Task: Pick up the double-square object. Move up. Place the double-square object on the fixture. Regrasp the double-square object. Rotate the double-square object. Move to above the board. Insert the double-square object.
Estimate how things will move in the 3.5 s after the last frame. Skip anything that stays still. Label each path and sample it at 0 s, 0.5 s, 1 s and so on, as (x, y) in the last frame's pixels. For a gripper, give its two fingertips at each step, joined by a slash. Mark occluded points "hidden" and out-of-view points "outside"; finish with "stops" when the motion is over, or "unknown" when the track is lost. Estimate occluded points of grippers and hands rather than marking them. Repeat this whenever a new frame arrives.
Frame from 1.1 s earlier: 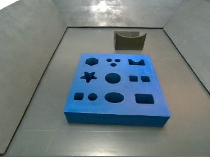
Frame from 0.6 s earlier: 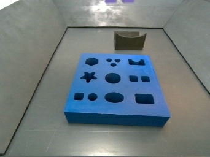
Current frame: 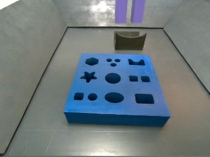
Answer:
purple double-square peg: (130, 7) (135, 15) (138, 30) (141, 45) (145, 59) (145, 61) (145, 64) (144, 66)
gripper: outside (146, 12)/(127, 12) (147, 30)/(129, 29) (150, 48)/(134, 47) (153, 61)/(138, 60) (151, 65)/(136, 64) (153, 66)/(138, 65) (148, 72)/(134, 71)

